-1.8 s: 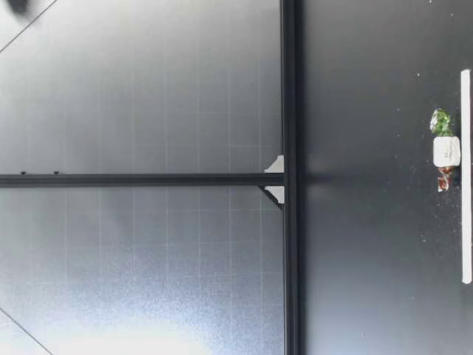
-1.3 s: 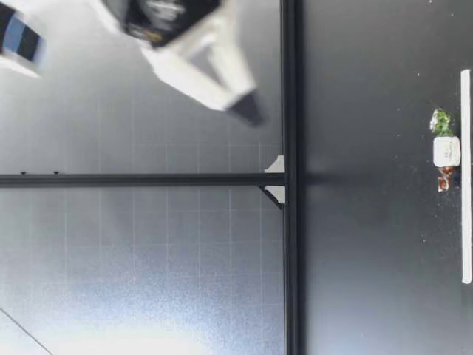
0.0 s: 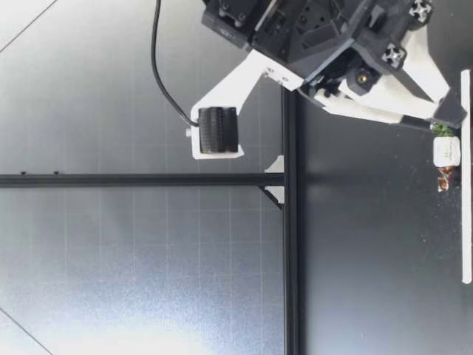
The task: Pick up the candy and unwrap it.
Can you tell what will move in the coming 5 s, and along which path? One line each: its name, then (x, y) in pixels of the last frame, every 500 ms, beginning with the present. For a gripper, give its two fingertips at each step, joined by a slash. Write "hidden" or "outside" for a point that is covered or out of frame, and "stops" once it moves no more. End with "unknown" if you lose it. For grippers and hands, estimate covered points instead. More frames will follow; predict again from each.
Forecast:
wrapped candy: (446, 151) (446, 153) (266, 178) (202, 203) (189, 214) (176, 225) (165, 224) (156, 221) (147, 217) (141, 213) (135, 209)
robot's left gripper: outside outside outside (148, 295)/(172, 318) (143, 274)/(173, 293) (154, 260)/(186, 278) (163, 265)/(165, 266) (156, 273)/(157, 273) (155, 263)/(155, 263) (139, 268)/(139, 268) (153, 264)/(153, 264)
robot's right gripper: (437, 111)/(400, 115) (419, 113)/(418, 113) (257, 134)/(257, 134) (191, 155)/(191, 155) (156, 178)/(156, 178) (160, 179)/(160, 179) (161, 178)/(161, 178) (146, 155)/(146, 155) (107, 172)/(107, 172) (120, 138)/(120, 138) (104, 151)/(104, 151)

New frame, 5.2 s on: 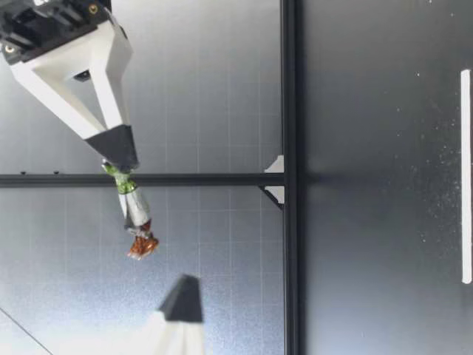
wrapped candy: (133, 208) (132, 207) (131, 206) (133, 199) (132, 195) (134, 199) (141, 204) (159, 210) (163, 212) (157, 210) (159, 208)
robot's left gripper: (187, 287)/(187, 287) (172, 278)/(191, 292) (147, 254)/(156, 264) (156, 246)/(157, 246) (136, 249)/(136, 249) (121, 258)/(121, 258) (152, 251)/(152, 251) (152, 262)/(152, 262) (160, 267)/(160, 267) (153, 265)/(153, 265) (153, 265)/(153, 265)
robot's right gripper: (104, 150)/(104, 150) (87, 147)/(87, 147) (97, 150)/(97, 150) (105, 147)/(105, 147) (106, 133)/(106, 133) (119, 138)/(119, 138) (113, 155)/(114, 155) (112, 157)/(144, 151) (71, 184)/(107, 177) (102, 208)/(131, 196) (121, 201)/(128, 198)

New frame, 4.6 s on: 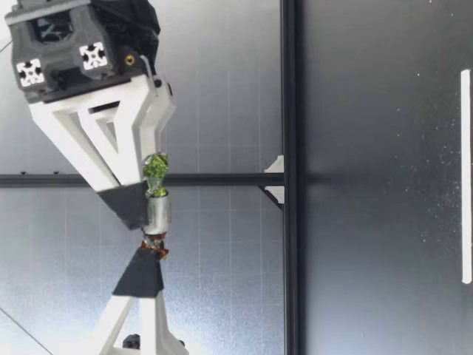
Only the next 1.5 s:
wrapped candy: (156, 209) (160, 207) (164, 206) (167, 204)
robot's left gripper: (152, 265)/(152, 265) (152, 265)/(152, 265) (162, 264)/(159, 272) (172, 228)/(161, 238)
robot's right gripper: (106, 207)/(133, 195) (117, 199)/(121, 198) (115, 197)/(116, 197) (120, 196)/(121, 196)

